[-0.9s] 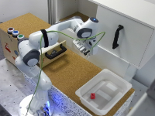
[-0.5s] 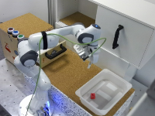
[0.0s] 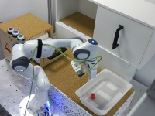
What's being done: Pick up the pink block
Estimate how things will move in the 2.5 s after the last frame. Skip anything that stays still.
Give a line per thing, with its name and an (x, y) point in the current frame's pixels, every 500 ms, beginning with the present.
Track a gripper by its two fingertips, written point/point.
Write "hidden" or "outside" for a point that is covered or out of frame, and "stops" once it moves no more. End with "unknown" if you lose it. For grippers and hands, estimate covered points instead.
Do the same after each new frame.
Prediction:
gripper: (90, 77)/(86, 71) (91, 88)/(88, 80) (94, 95)/(91, 87) (95, 97)/(92, 89) (95, 97)/(93, 90) (95, 94)/(94, 92)

